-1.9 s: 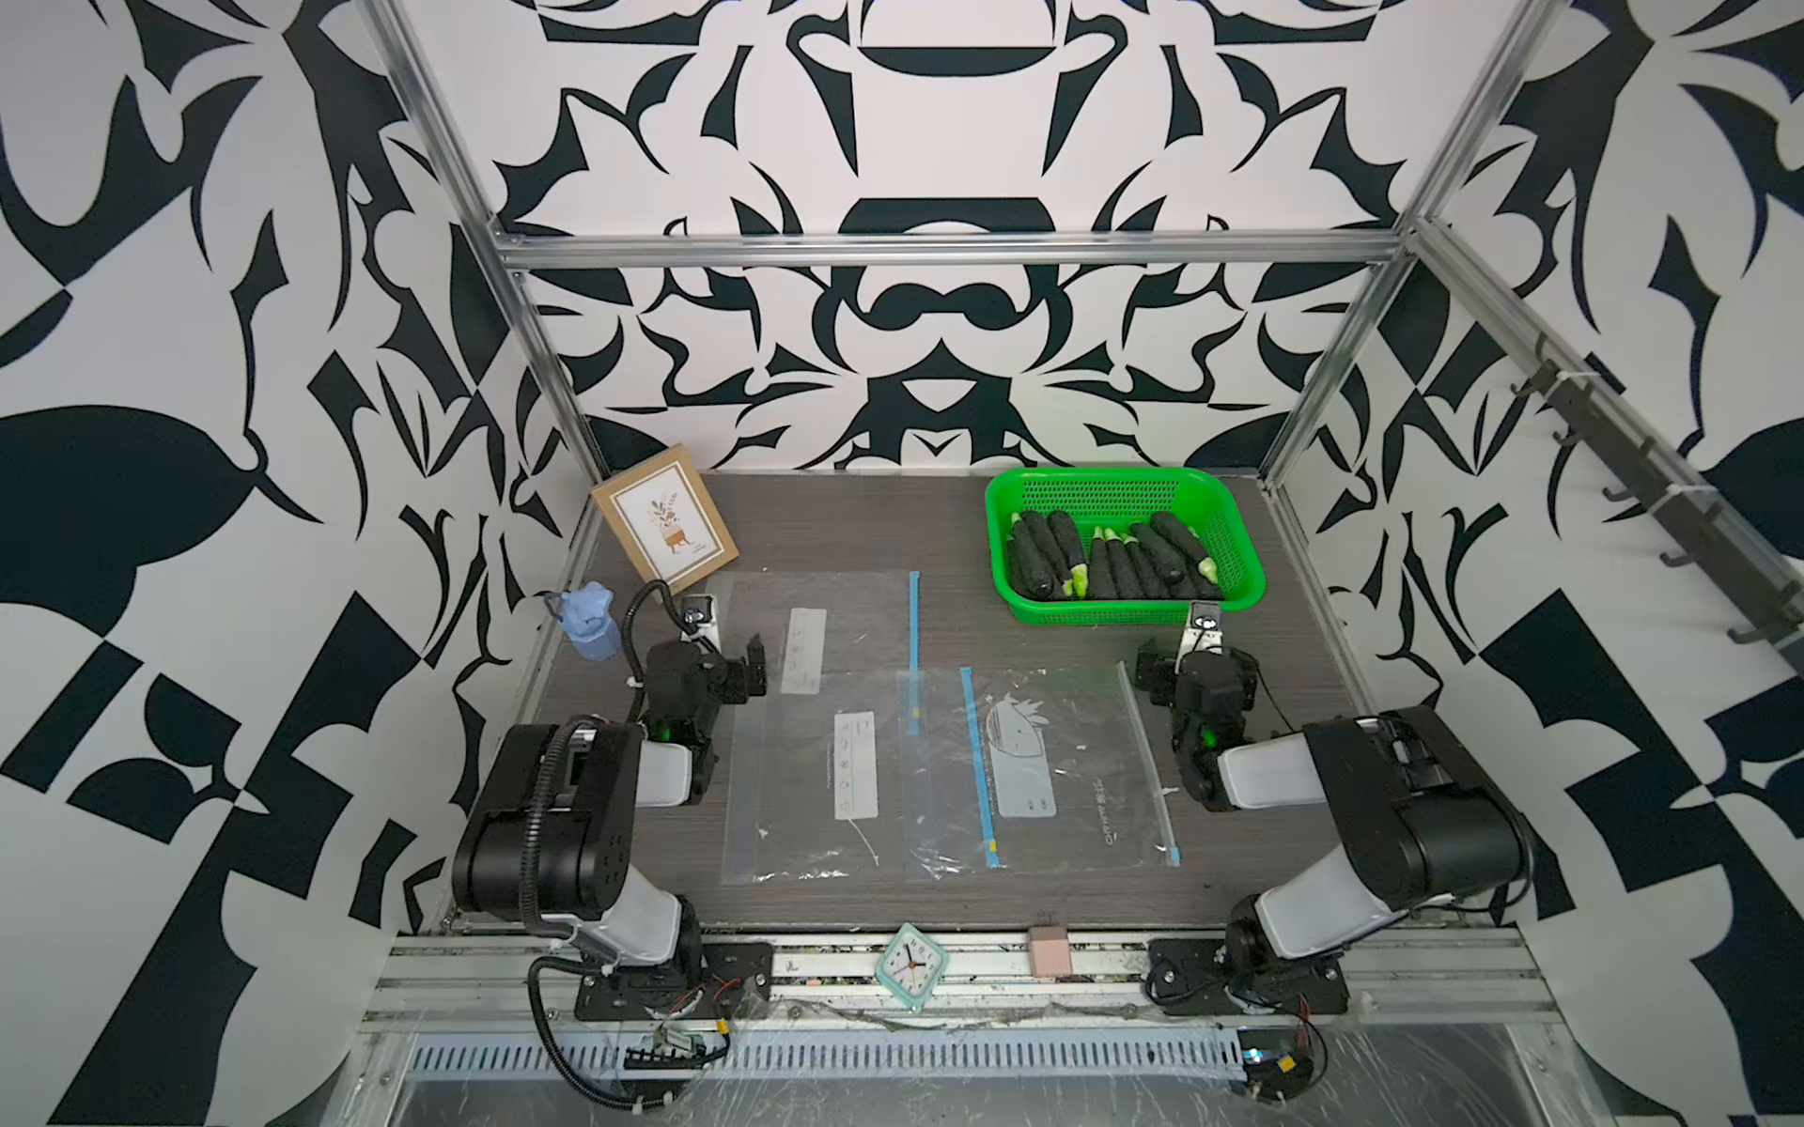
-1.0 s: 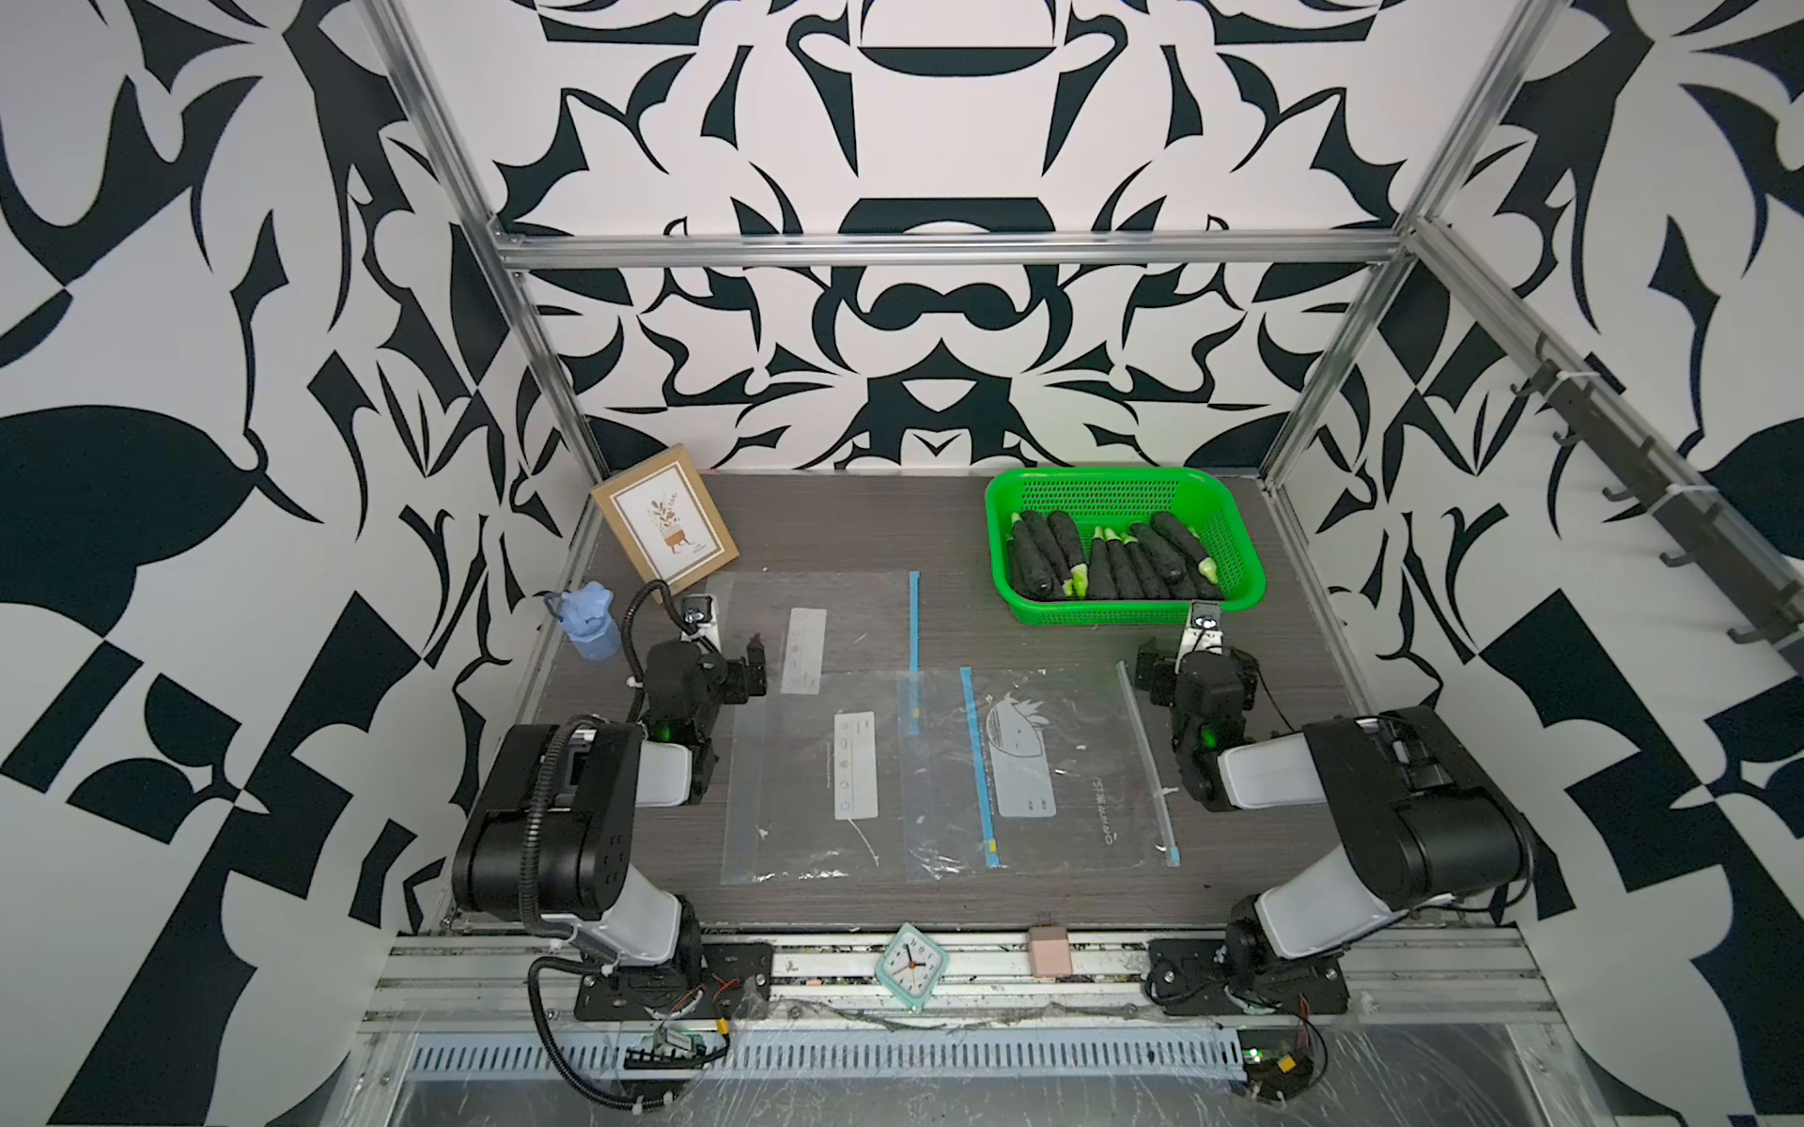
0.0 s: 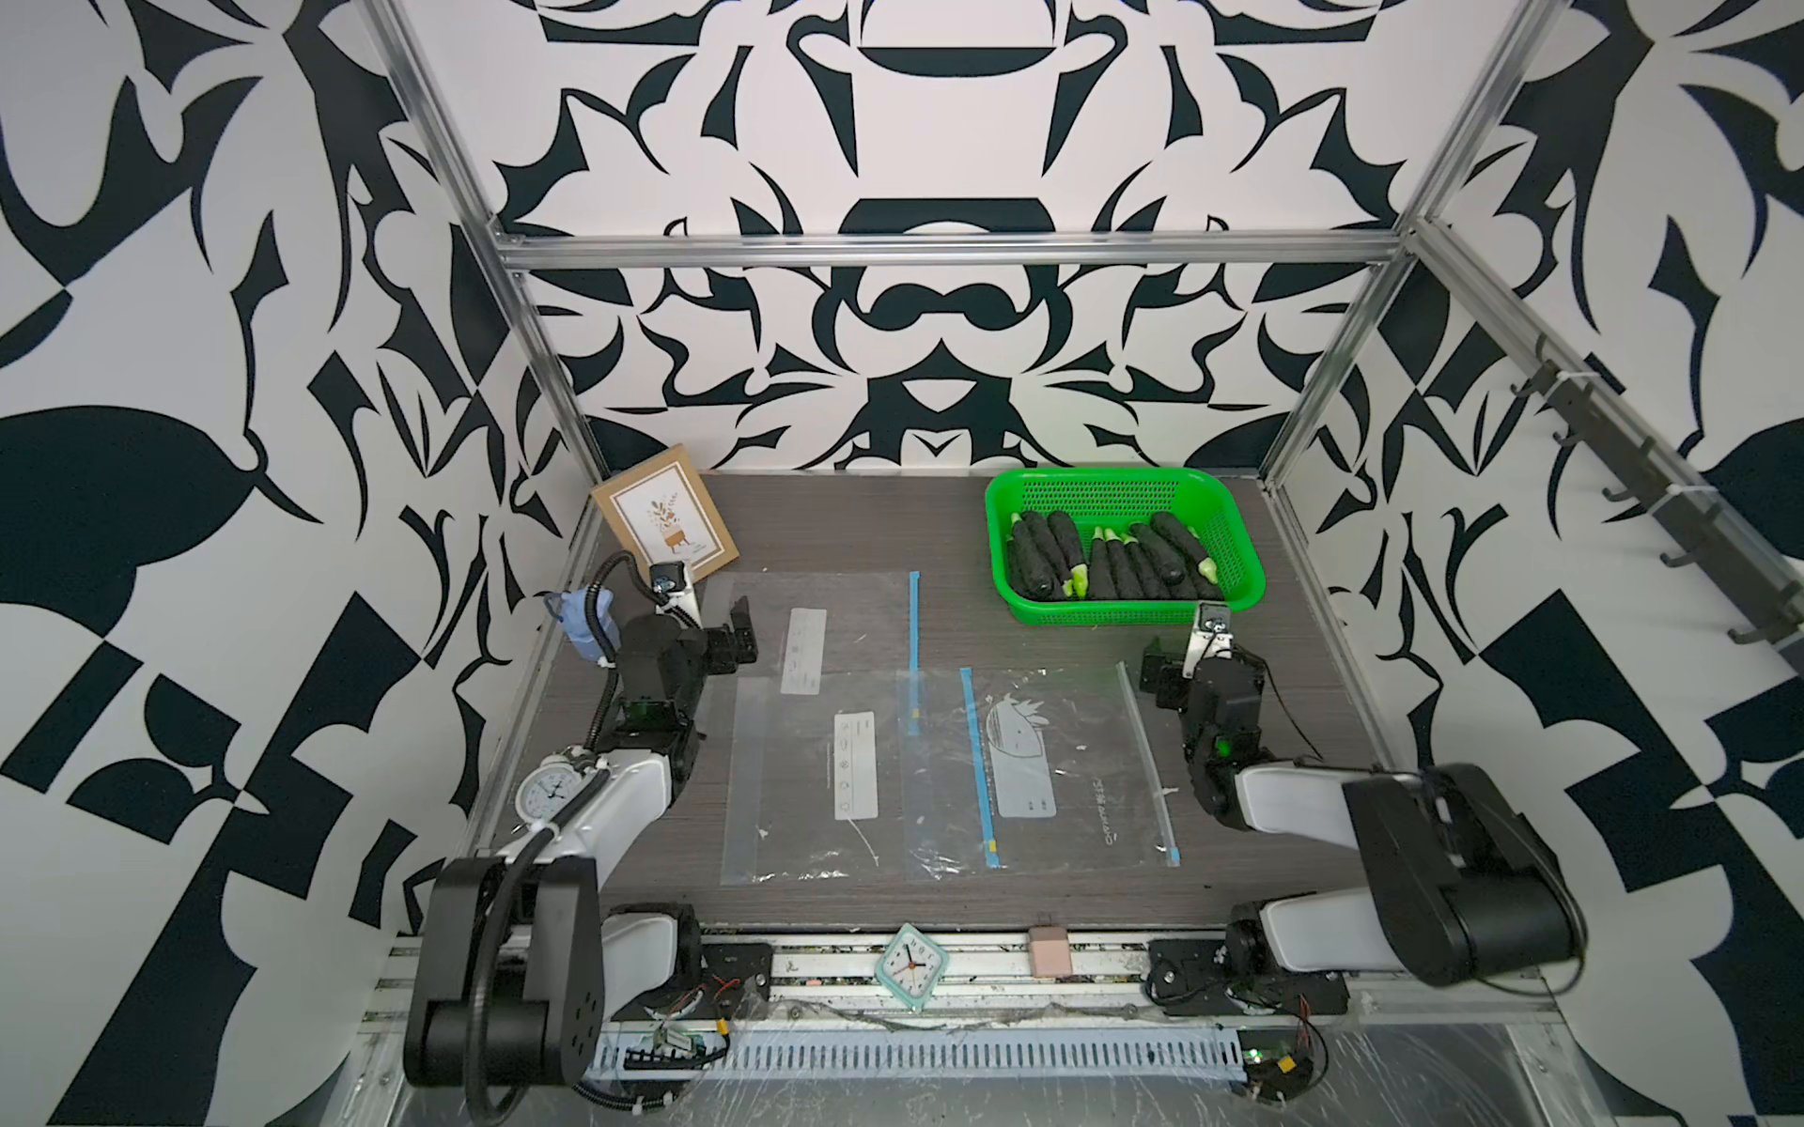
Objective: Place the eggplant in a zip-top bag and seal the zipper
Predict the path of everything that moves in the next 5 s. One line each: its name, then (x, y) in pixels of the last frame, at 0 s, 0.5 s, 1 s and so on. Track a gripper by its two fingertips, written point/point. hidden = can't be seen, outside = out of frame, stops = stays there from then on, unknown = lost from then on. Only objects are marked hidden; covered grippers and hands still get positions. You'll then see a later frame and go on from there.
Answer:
clear zip-top bag: (1029, 766) (1029, 766) (1029, 766) (1029, 766) (1029, 766) (1029, 766) (1029, 766) (1029, 766) (1024, 766) (998, 771) (992, 772)
left gripper: (744, 600)/(693, 603) (758, 572)/(719, 580) (944, 586)/(927, 597) (1085, 650)/(1064, 668) (1155, 697)/(1136, 719) (1173, 727)/(1159, 752) (1168, 737)/(1156, 761) (1165, 743)/(1156, 766) (1157, 751)/(1151, 766) (1138, 761)/(1132, 773) (1138, 760)/(1131, 772)
right gripper: (1153, 640)/(1198, 642) (1173, 606)/(1215, 609) (1159, 614)/(1190, 620) (1207, 622)/(1230, 602) (1223, 642)/(1242, 613) (1218, 665)/(1237, 637) (1216, 667)/(1235, 639) stops

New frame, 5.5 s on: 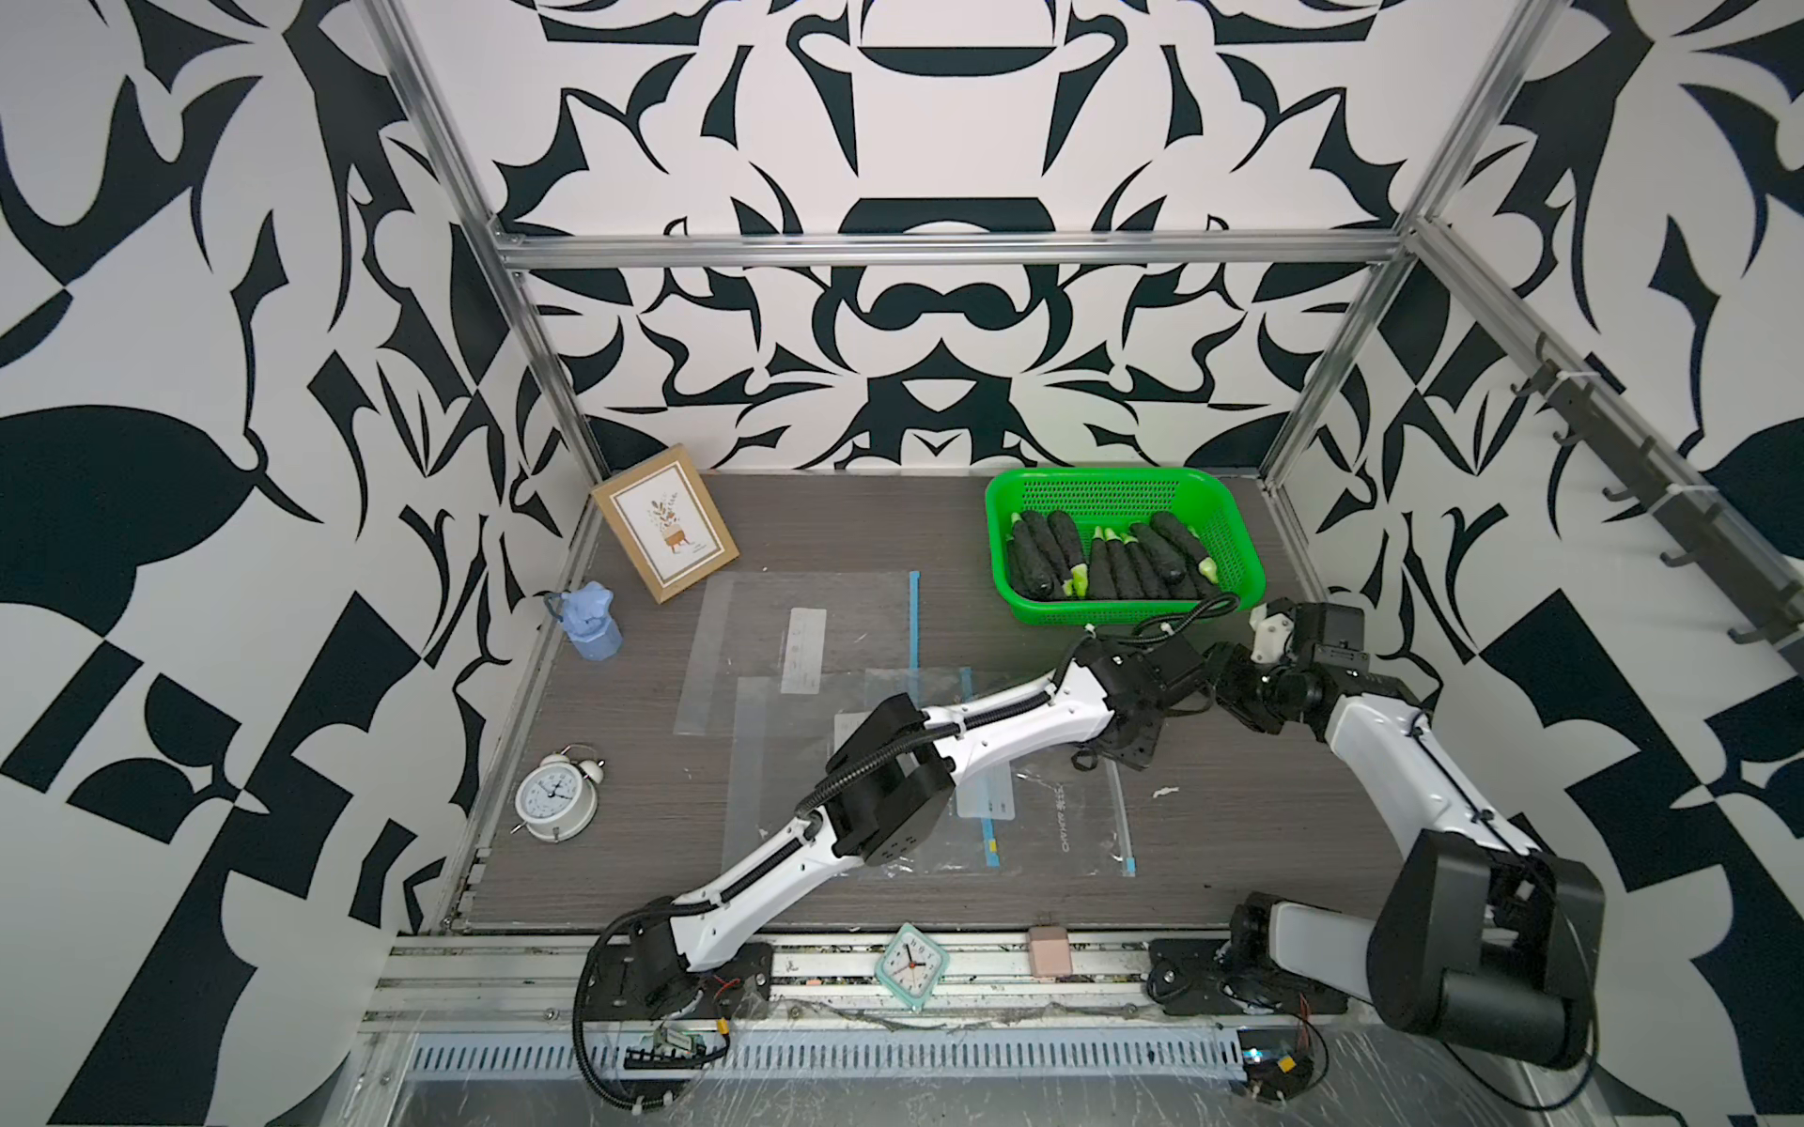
clear zip-top bag: (992, 772) (992, 772) (990, 772) (981, 772) (964, 767) (952, 757) (951, 752) (954, 748) stops
left gripper: (1144, 755)/(1136, 769) (1139, 758)/(1131, 772) (1139, 761)/(1130, 775) (1136, 761)/(1130, 775) (1121, 762)/(1115, 773) (1094, 745)/(1085, 751) (1081, 737)/(1073, 743) (1074, 732)/(1066, 737) (1061, 719)/(1053, 725) stops
right gripper: (1206, 679)/(1226, 651) (1206, 679)/(1226, 651) (1204, 679)/(1223, 651) (1201, 682)/(1221, 653) (1189, 686)/(1207, 662) (1148, 709)/(1161, 690) (1081, 741)/(1092, 722) (1076, 743)/(1083, 726) (1067, 735)/(1072, 724) stops

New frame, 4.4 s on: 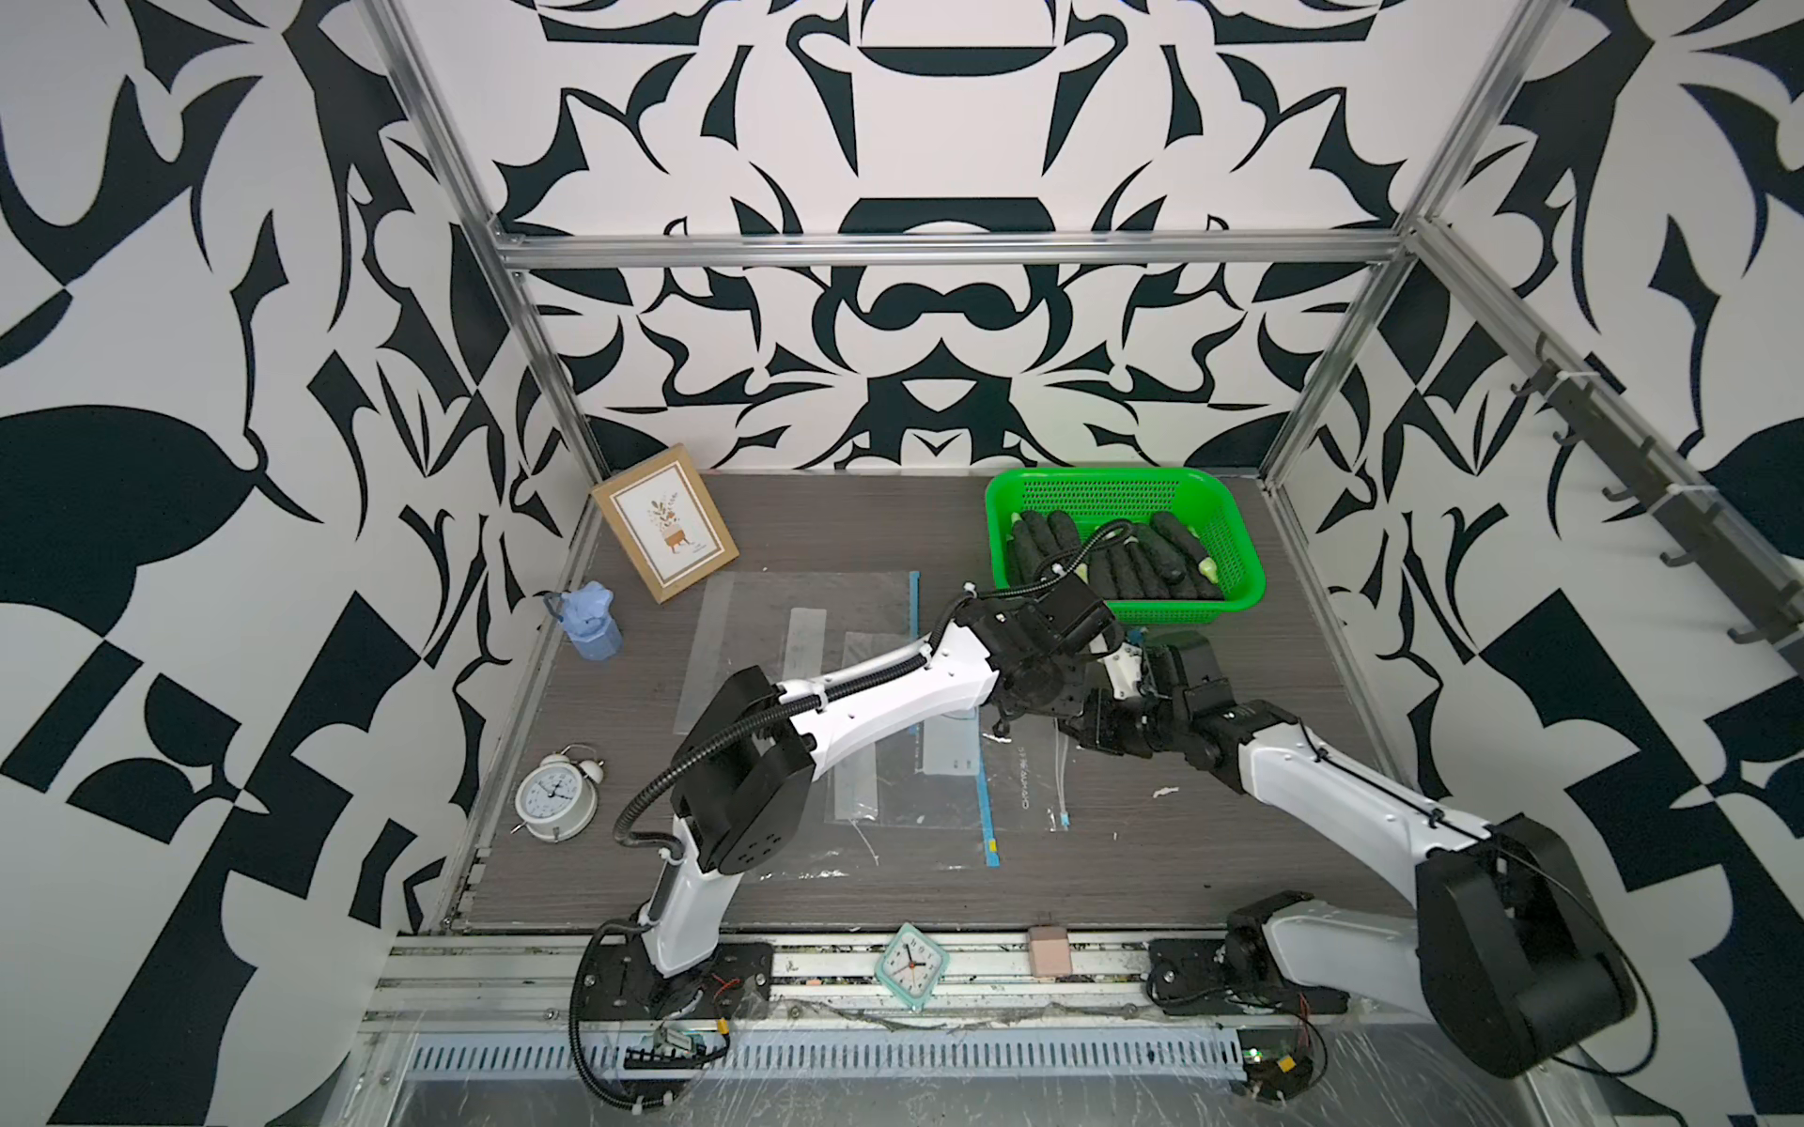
clear zip-top bag: (953, 735) (953, 735) (956, 732) (956, 717) (941, 692) (936, 676) (940, 675) (937, 675) (933, 673) (928, 670) (891, 670)
left gripper: (1051, 707)/(1043, 713) (1054, 711)/(1045, 717) (1058, 715)/(1049, 720) (1045, 689)/(1036, 695) (1013, 643)/(1004, 649) (988, 629)/(979, 634) (988, 641)/(980, 647) (992, 642)/(984, 648) (986, 637)/(978, 642) (979, 629)/(971, 635) (954, 613)/(945, 618)
right gripper: (1057, 730)/(1063, 721) (1057, 730)/(1063, 721) (1061, 728)/(1066, 719) (1053, 699)/(1057, 690) (1029, 665)/(1032, 656) (1015, 646)/(1018, 638) (1010, 645)/(1013, 637) (1005, 647)/(1008, 639) (1001, 646)/(1004, 638) (997, 644)/(1000, 636) (978, 637)/(983, 626)

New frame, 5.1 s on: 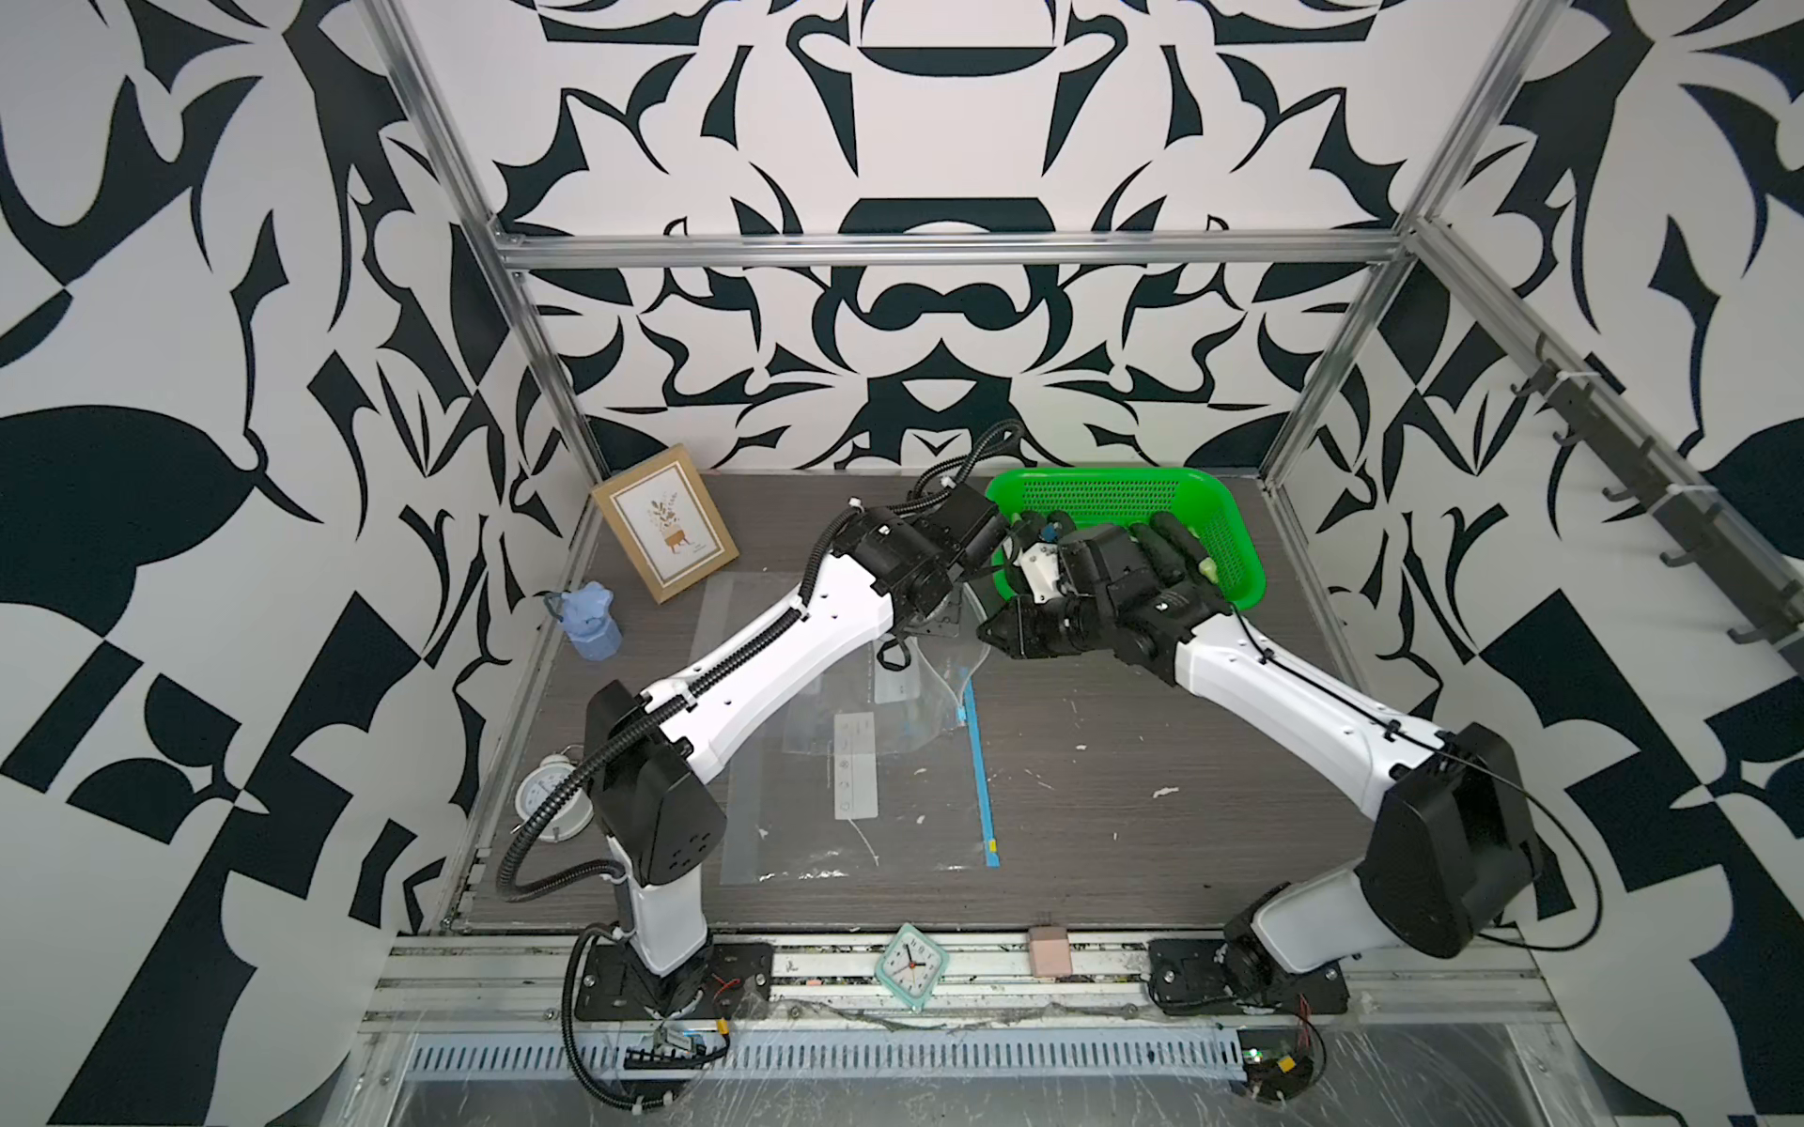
dark eggplant with green stem: (1029, 558) (1029, 558) (1029, 558) (1029, 558) (1029, 558) (1033, 557) (1039, 556) (1046, 555) (991, 581) (970, 592) (966, 588)
right gripper: (975, 637)/(981, 625) (1009, 594)/(1018, 569) (1016, 555)/(1036, 539) (1015, 551)/(1040, 542) (1015, 554)/(1038, 546) (1019, 556)/(1041, 547) (1025, 559)/(1048, 548) (1032, 561)/(1054, 549) (981, 589)/(1000, 576) (961, 602)/(978, 588) (957, 604)/(974, 589)

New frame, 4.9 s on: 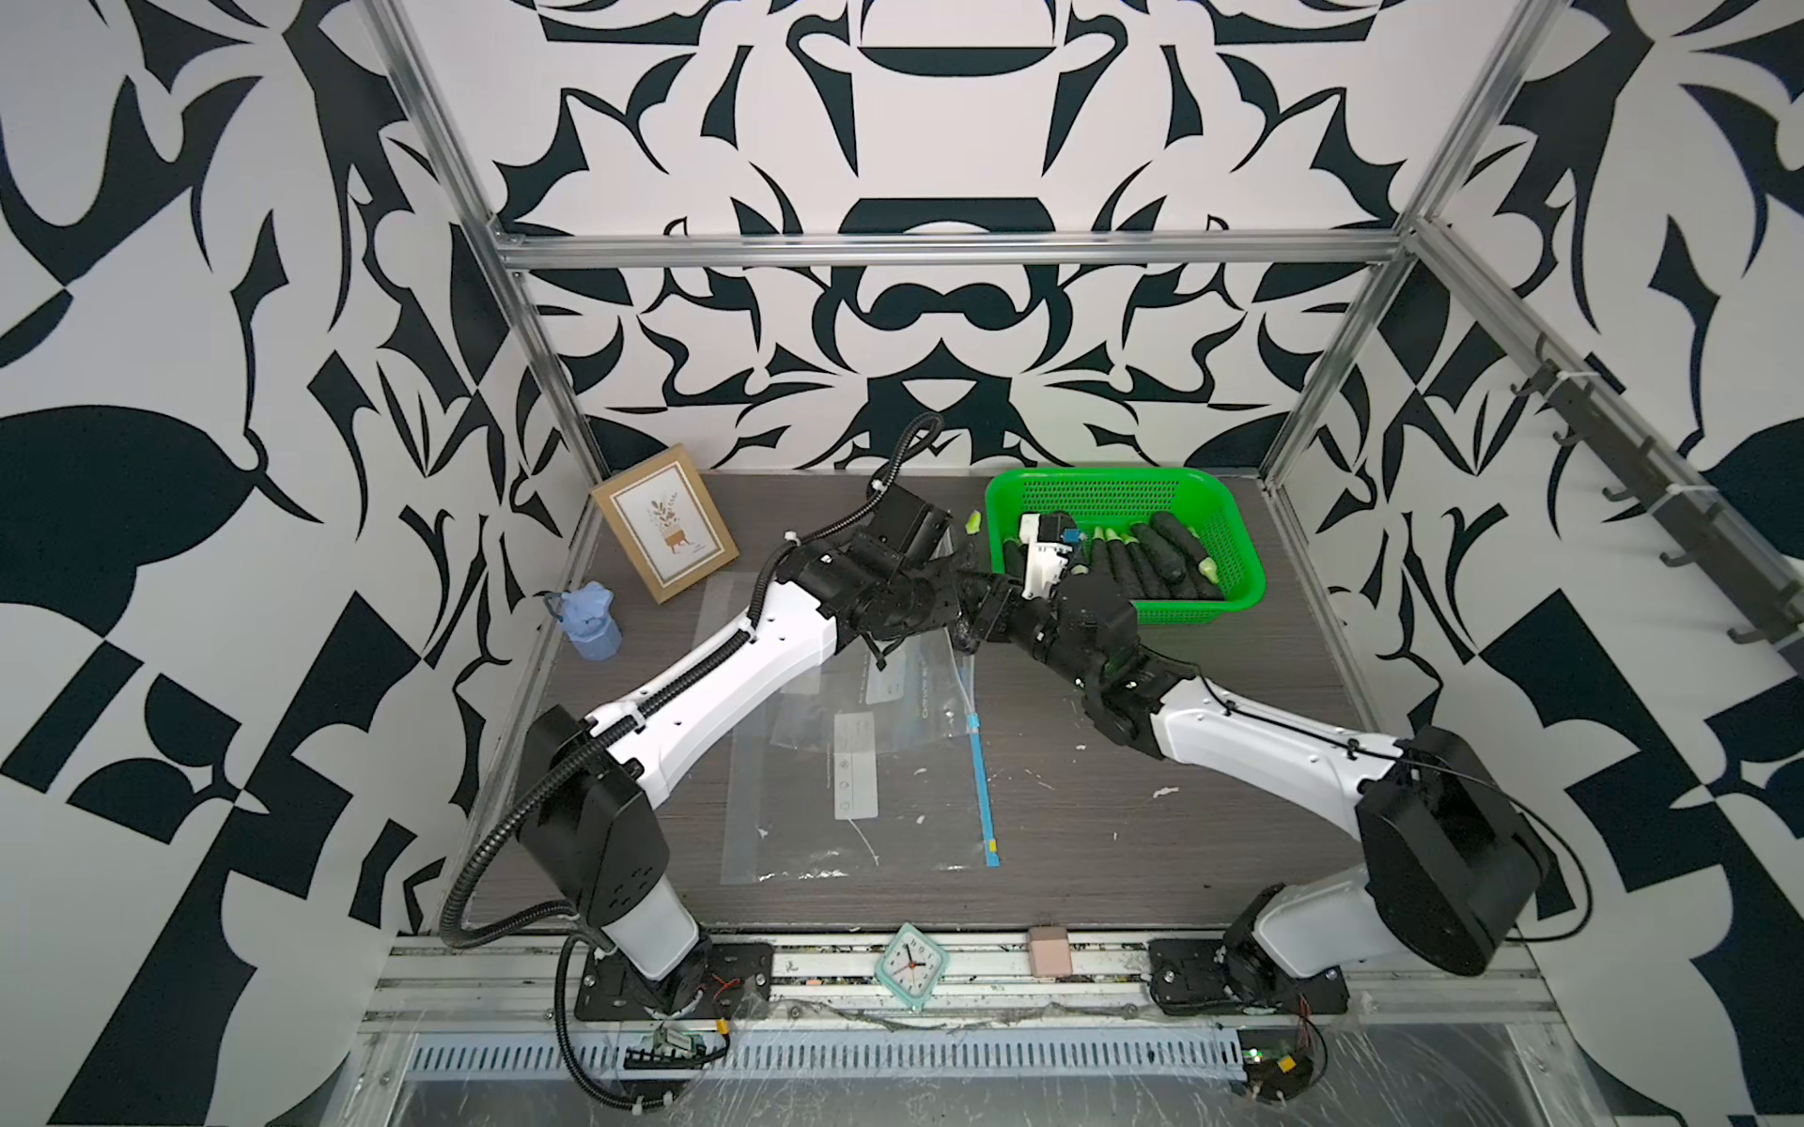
dark eggplant with green stem: (967, 586) (961, 594) (964, 580) (963, 582) (961, 583) (975, 579) (958, 584) (955, 592) (960, 607) (977, 629) (979, 635)
right gripper: (958, 600)/(975, 586) (950, 617)/(970, 603) (953, 603)/(973, 589) (949, 604)/(969, 594) (945, 606)/(965, 599) (955, 597)/(977, 592) (940, 606)/(963, 598) (940, 612)/(962, 602) (948, 623)/(968, 609) (962, 635)/(982, 621) (965, 637)/(984, 623)

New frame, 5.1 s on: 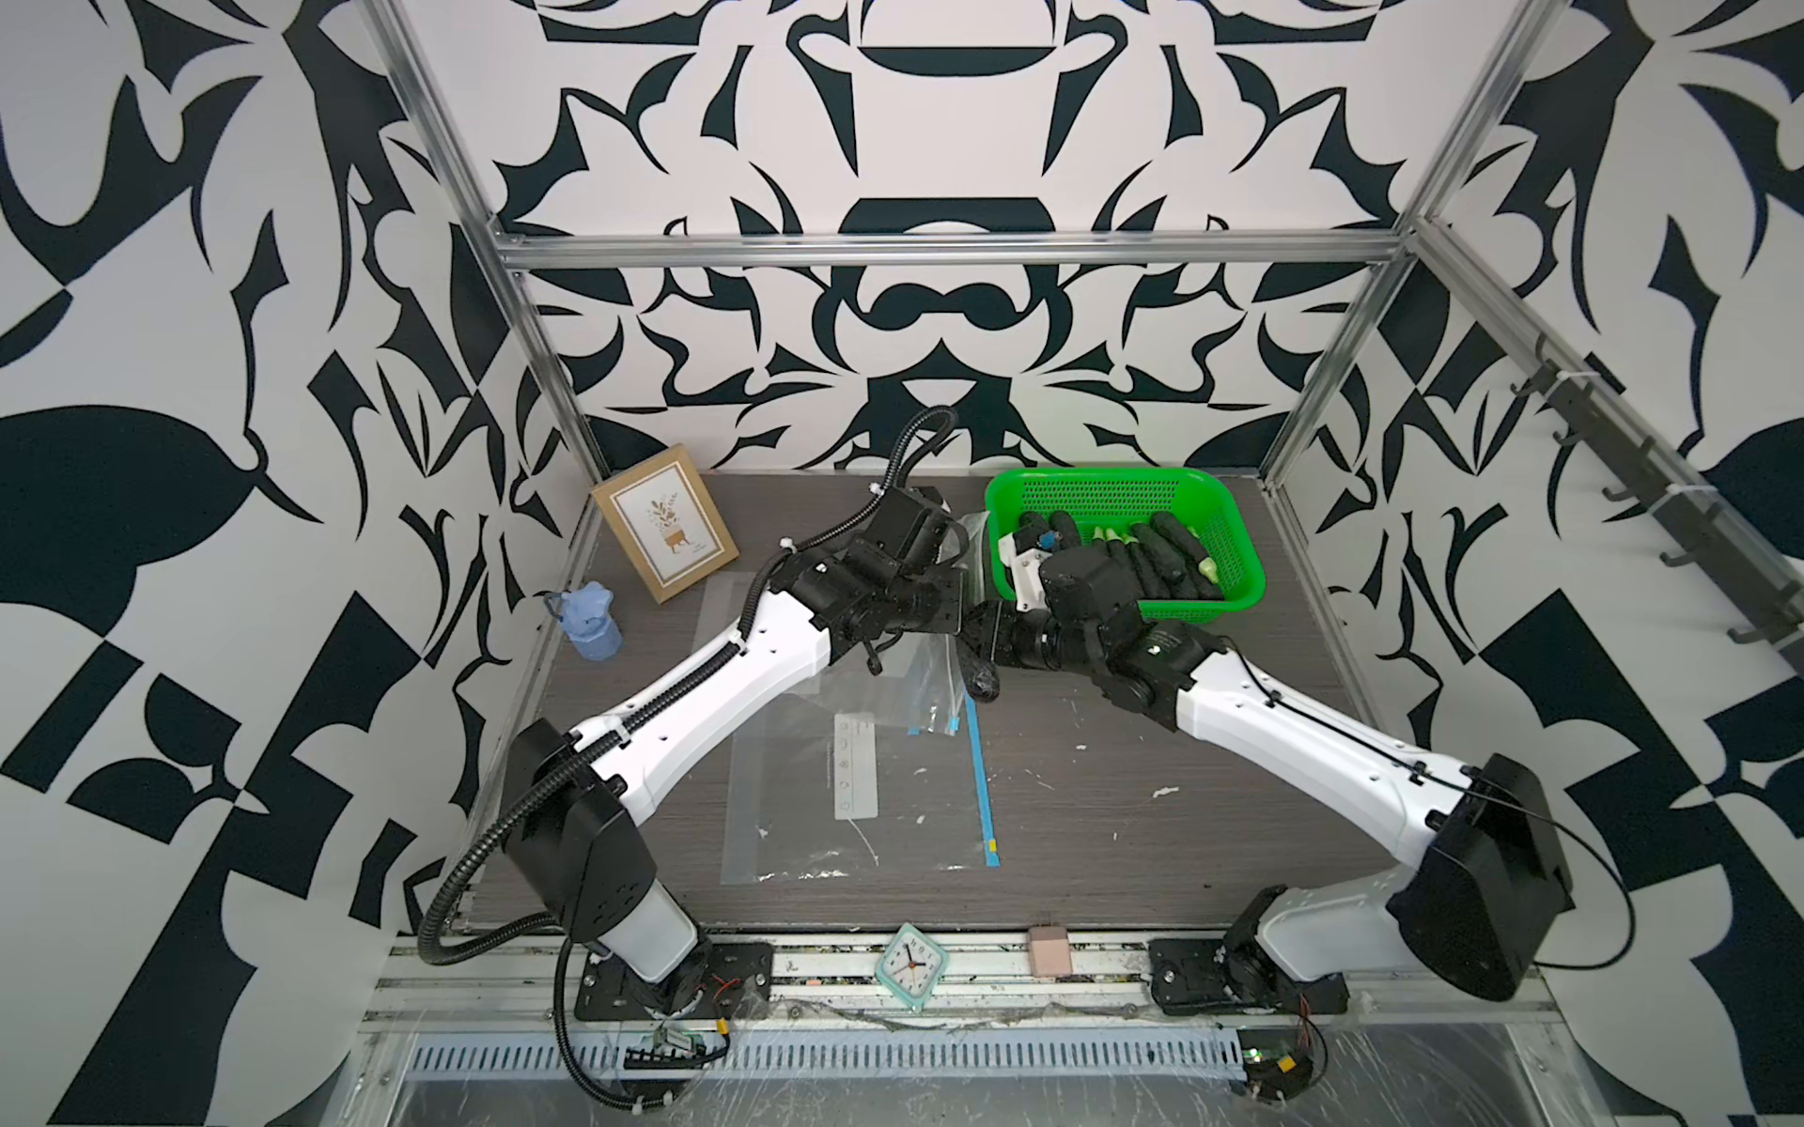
clear zip-top bag: (894, 637) (916, 640) (930, 640) (912, 634) (862, 625) (840, 614) (846, 640) stops
dark eggplant with green stem: (978, 634) (987, 620) (987, 609) (929, 651) (891, 651) (862, 628) (860, 656) (864, 652) stops
left gripper: (961, 606)/(953, 611) (978, 614)/(970, 620) (975, 611)/(967, 617) (952, 601)/(943, 606) (919, 580)/(910, 586) (910, 569)/(902, 575) (922, 594)/(913, 600) stops
right gripper: (964, 637)/(984, 623) (975, 625)/(995, 611) (975, 614)/(995, 600) (954, 596)/(977, 568) (1015, 569)/(1034, 541) (1023, 541)/(1049, 521) (1023, 538)/(1049, 521) (1023, 536)/(1049, 524) (1023, 541)/(1049, 532) (1020, 547)/(1045, 539) (1015, 552)/(1040, 544)

